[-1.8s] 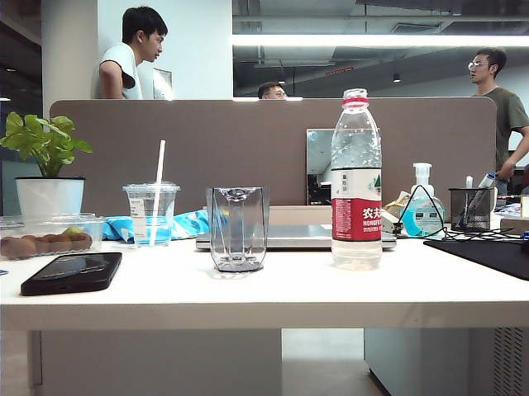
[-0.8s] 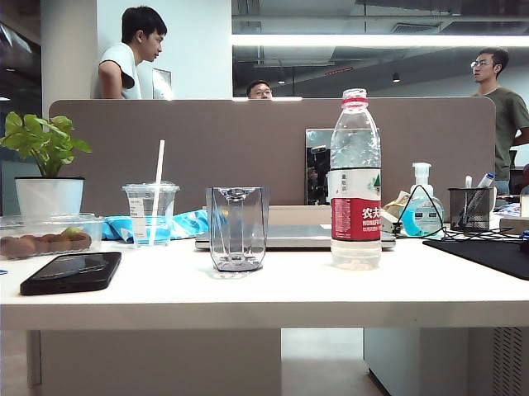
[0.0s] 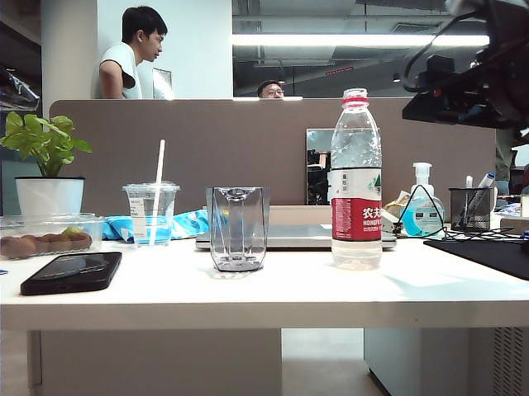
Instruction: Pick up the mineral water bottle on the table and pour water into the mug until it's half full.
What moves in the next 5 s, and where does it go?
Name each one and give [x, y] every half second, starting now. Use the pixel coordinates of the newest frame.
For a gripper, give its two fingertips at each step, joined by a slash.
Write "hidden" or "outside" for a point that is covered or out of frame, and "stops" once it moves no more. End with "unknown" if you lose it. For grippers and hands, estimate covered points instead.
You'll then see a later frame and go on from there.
clear water bottle with red label: [356, 181] [356, 181] [357, 181] [355, 181] [348, 160] [325, 115] [315, 125] [331, 150] [339, 159] stops
robot's left gripper: [33, 100]/[33, 100] [32, 103]/[32, 103] [30, 111]/[30, 111] stops
robot's right gripper: [408, 115]/[447, 118] [379, 190]/[434, 192] [348, 204]/[397, 205] [323, 199]/[368, 200] [331, 197]/[351, 194] [314, 142]/[330, 123] [324, 160]/[329, 135] [345, 181]/[341, 155] [354, 181]/[347, 154] stops

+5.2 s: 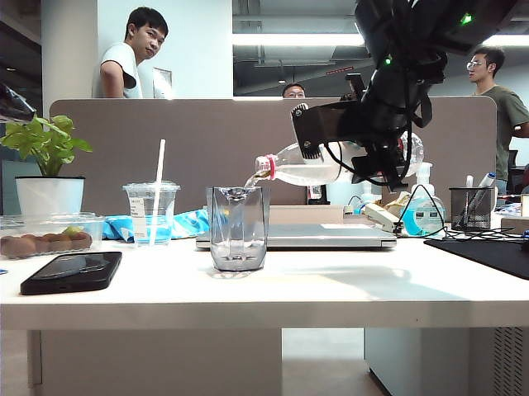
clear water bottle with red label: [341, 160] [340, 167] [332, 172] [340, 168] [337, 178] stops
robot's right gripper: [356, 181]/[347, 155] [355, 186]/[347, 160] [338, 194]/[340, 170] [324, 196]/[346, 185] [316, 205]/[341, 202] [310, 201]/[339, 199] [300, 201]/[344, 200] [320, 198]/[370, 196] [434, 186]/[443, 186] [509, 176]/[510, 176] outside

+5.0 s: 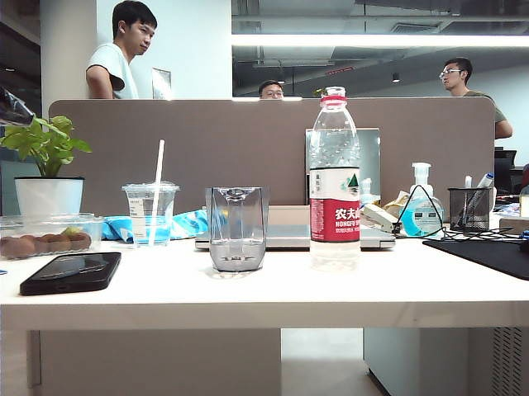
robot's left gripper: [28, 117]/[28, 117] [28, 116]/[28, 116] [28, 116]/[28, 116] [11, 93]/[11, 93] outside outside outside outside stops

